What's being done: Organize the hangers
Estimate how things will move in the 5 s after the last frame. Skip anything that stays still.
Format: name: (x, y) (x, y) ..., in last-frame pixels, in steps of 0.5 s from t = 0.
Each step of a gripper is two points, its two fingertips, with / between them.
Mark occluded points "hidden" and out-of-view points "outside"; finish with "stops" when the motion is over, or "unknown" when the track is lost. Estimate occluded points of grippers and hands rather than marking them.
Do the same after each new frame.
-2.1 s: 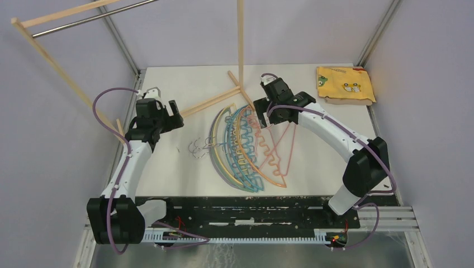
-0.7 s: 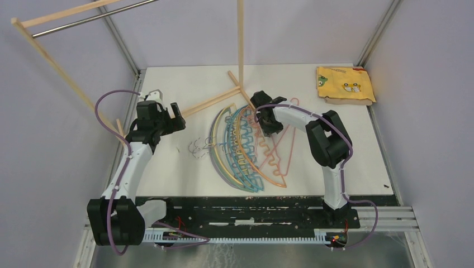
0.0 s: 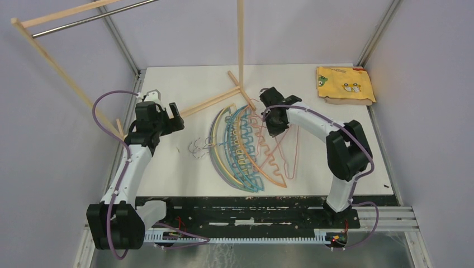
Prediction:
pink wire hanger: (284, 136) (261, 108) (227, 69) (206, 47) (206, 40) (207, 49) (206, 54) (194, 52) (167, 49) (148, 38) (154, 32)
robot's left gripper: (163, 126)/(182, 121) (162, 128)/(181, 122) (161, 128)/(180, 122) (165, 118)/(182, 112) (177, 87)/(195, 85) (189, 83)/(208, 84) (189, 89)/(208, 88) (207, 92)/(207, 92) (181, 88)/(181, 88) (172, 85)/(172, 85) (175, 77)/(175, 77)
robot's right gripper: (274, 135)/(274, 135) (259, 117)/(259, 117) (216, 82)/(216, 82) (199, 50)/(199, 50) (197, 42)/(197, 42) (198, 49)/(198, 49) (197, 55)/(197, 55) (197, 55)/(197, 55) (217, 77)/(227, 76) (233, 87)/(246, 84) (235, 87)/(249, 84)

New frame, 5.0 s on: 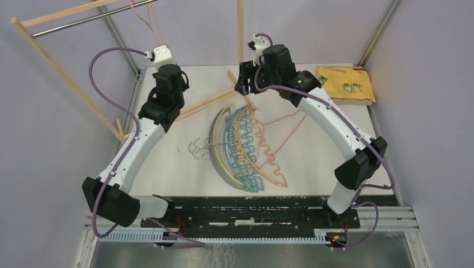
pink wire hanger: (154, 31) (166, 26) (196, 24) (216, 23) (208, 28) (213, 28) (204, 32) (204, 31) (210, 32) stops
pink wire hanger: (277, 134) (277, 134) (277, 134) (277, 134) (277, 134) (277, 134) (277, 134) (277, 134) (277, 122) (270, 113) (257, 111)
robot's left gripper: (174, 76)/(174, 76) (185, 73)/(185, 73) (207, 63)/(207, 63) (224, 64)/(224, 64) (210, 81)/(230, 82) (197, 98)/(218, 100) (195, 116)/(215, 119) (196, 121)/(215, 125) (208, 125)/(225, 130) (219, 120)/(234, 125) (233, 125)/(246, 131)
robot's right gripper: (236, 87)/(249, 83) (240, 87)/(253, 84) (244, 91)/(257, 88) (248, 92)/(261, 90) (251, 97)/(268, 93) (258, 117)/(272, 114) (263, 126)/(268, 127) (263, 128)/(264, 128) (268, 117)/(268, 117) (263, 101)/(263, 101) (246, 97)/(246, 97)

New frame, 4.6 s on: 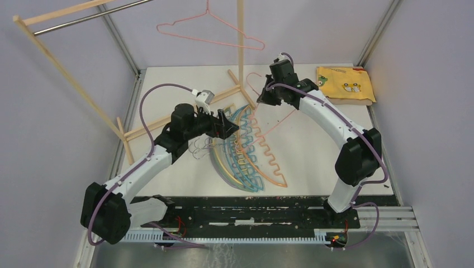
pink wire hanger: (267, 113) (254, 111) (242, 110) (225, 112) (194, 109) (161, 88) (151, 65) (151, 49) (152, 41) (159, 38) (154, 45)
robot's left gripper: (224, 122)/(239, 127) (233, 127)/(247, 132) (231, 140)/(237, 142) (204, 142)/(212, 143) (182, 148)/(191, 148) (151, 136)/(160, 133) (141, 102)/(150, 98) (134, 94)/(143, 89) (137, 89)/(146, 84) (143, 87)/(152, 82) (144, 91)/(153, 86)
robot's right gripper: (259, 100)/(259, 100) (241, 97)/(241, 97) (236, 94)/(236, 94) (256, 93)/(272, 101) (263, 95)/(280, 103) (265, 97)/(282, 104) stops

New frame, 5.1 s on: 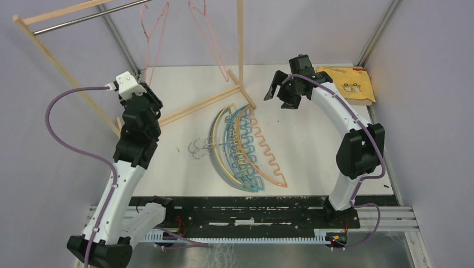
pink wire hanger: (153, 46) (158, 42) (161, 36) (162, 36) (163, 36) (167, 34) (175, 31) (185, 30) (181, 34) (177, 37) (190, 37)
robot's left gripper: (140, 93)/(149, 88) (145, 87)/(154, 83) (147, 81)/(156, 76) (151, 81)/(159, 77) (147, 79)/(155, 74) (151, 79)/(159, 74) (163, 77)/(171, 73) (188, 79)/(196, 76) (194, 78)/(202, 75) (181, 76)/(199, 70) (174, 73)/(197, 67)

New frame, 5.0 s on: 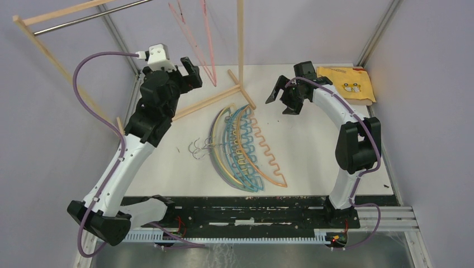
pink wire hanger: (210, 30) (208, 33) (210, 28) (209, 28) (214, 28) (224, 29) (229, 28) (233, 26) (232, 27) stops
pink wire hanger: (191, 37) (184, 41) (191, 34) (196, 32) (204, 29) (215, 26) (223, 26) (232, 26) (229, 26) (225, 28) (224, 30)
robot's left gripper: (173, 72)/(197, 67) (158, 47)/(175, 41) (155, 27)/(155, 27) (166, 11)/(166, 11) (187, 2)/(187, 2) (206, 0)/(206, 0) (223, 0)/(223, 0) (225, 4)/(226, 4) (185, 4)/(202, 1) (168, 70)/(191, 66) (171, 113)/(191, 108)
robot's right gripper: (267, 102)/(283, 112) (267, 102)/(282, 112) (265, 99)/(280, 109) (266, 94)/(280, 105) (272, 92)/(286, 103) (275, 92)/(287, 103) (276, 91)/(288, 103) (277, 92)/(289, 104) (276, 93)/(289, 106) (263, 110)/(281, 115) (246, 134)/(263, 131)

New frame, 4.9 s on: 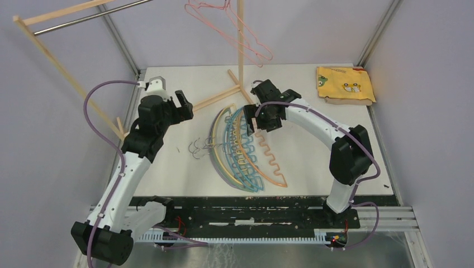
orange plastic hanger with wavy bar: (258, 149) (258, 149) (258, 147) (252, 142) (219, 122) (200, 108) (183, 102) (142, 80) (127, 47) (135, 30) (157, 22)
robot's left gripper: (170, 109)/(191, 104) (172, 123)/(192, 118) (175, 129)/(193, 124) (182, 129)/(199, 127) (181, 129)/(198, 129) (185, 137)/(202, 136) (194, 137)/(195, 137) (158, 121)/(158, 121) (146, 95)/(147, 94) (154, 81)/(155, 81) (170, 76)/(171, 76)
robot's right gripper: (248, 134)/(266, 131) (234, 142)/(247, 139) (238, 142)/(240, 141) (238, 130)/(238, 130) (209, 97)/(209, 97) (192, 82)/(192, 82) (188, 77)/(189, 78) (216, 94)/(230, 104) (247, 130)/(266, 128) stops

